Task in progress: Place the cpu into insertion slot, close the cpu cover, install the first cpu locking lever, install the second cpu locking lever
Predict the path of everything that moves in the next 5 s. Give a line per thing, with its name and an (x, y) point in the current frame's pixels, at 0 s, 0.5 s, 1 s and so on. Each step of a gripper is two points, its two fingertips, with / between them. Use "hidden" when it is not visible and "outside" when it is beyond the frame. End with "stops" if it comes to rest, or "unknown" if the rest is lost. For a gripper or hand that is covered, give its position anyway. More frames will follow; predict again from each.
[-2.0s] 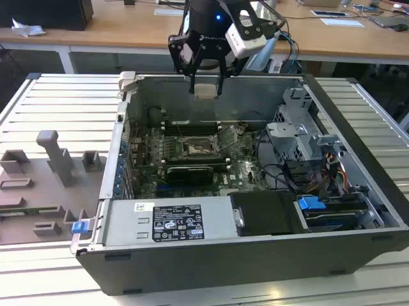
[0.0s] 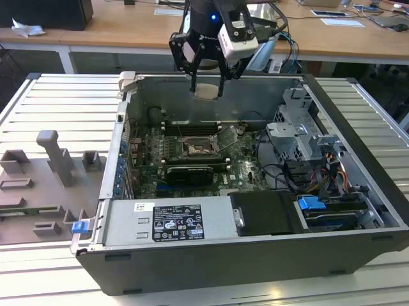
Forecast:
gripper: (219, 94)/(196, 91) (219, 95)/(196, 91) (220, 95)/(197, 90) (220, 96)/(198, 90) (221, 96)/(199, 90) (221, 97)/(200, 90) (221, 97)/(201, 90) (222, 98)/(202, 89) (222, 99)/(204, 89) stops

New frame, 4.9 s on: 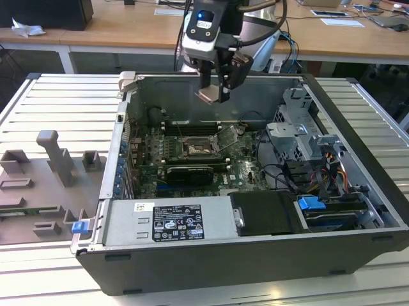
silver CPU chip: (210, 94) (211, 95) (211, 96) (211, 98) (210, 100) (210, 103) (209, 107) (208, 110) (207, 113) (207, 115) (205, 119)
gripper: (222, 101)/(207, 90) (222, 102)/(208, 90) (222, 103)/(209, 91) (221, 106)/(210, 93) (220, 109)/(212, 95) (219, 111)/(212, 98) (217, 115)/(210, 102) (216, 120)/(209, 106) (215, 122)/(209, 108) (214, 123)/(209, 110) (213, 127)/(208, 113)

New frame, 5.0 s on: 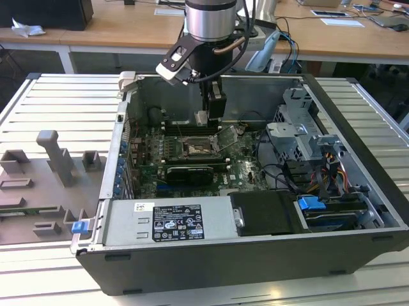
silver CPU chip: (205, 119) (204, 122) (202, 125) (201, 128) (199, 130) (197, 133) (196, 136) (197, 138) (197, 140) stops
gripper: (213, 127)/(208, 113) (211, 131)/(207, 117) (208, 132)/(205, 118) (204, 135)/(201, 121) (199, 138)/(197, 125) (200, 141)/(198, 127) (201, 145)/(198, 132) (202, 148)/(199, 135) stops

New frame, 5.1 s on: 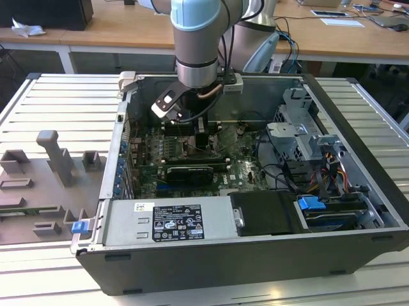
gripper: (201, 152)/(199, 139) (201, 153)/(199, 140) (201, 154)/(200, 141) (201, 155)/(200, 142) (201, 155)/(200, 142) (201, 156)/(199, 141) (201, 155)/(200, 140) (202, 153)/(200, 137) (202, 150)/(200, 135) (201, 147)/(200, 139) (201, 142)/(201, 142)

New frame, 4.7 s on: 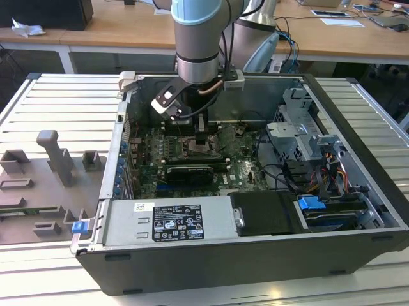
gripper: (201, 144)/(201, 142) (201, 142)/(201, 142) (201, 142)/(201, 142) (202, 142)/(202, 142) (203, 141)/(203, 141) (203, 139)/(203, 139) (203, 136)/(203, 136) (204, 132)/(204, 132) (205, 128)/(205, 128) (207, 126)/(207, 125) (213, 126)/(213, 125)

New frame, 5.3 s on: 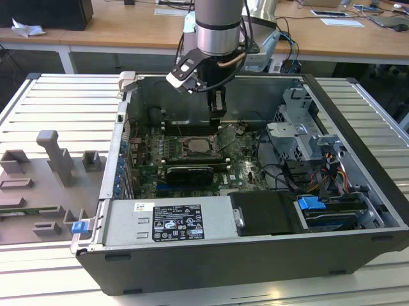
metal CPU socket cover: (226, 138) (226, 138) (226, 138) (226, 138) (226, 138) (226, 138) (226, 138) (219, 140) (213, 142) (207, 144) (201, 145)
gripper: (215, 126)/(215, 125) (219, 125)/(219, 125) (221, 125)/(221, 125) (227, 126)/(227, 126) (235, 127)/(235, 127) (240, 128)/(240, 127) (242, 128)/(242, 128) (243, 130)/(243, 130) (242, 131)/(242, 131) (239, 131)/(239, 131) (235, 131)/(235, 131)

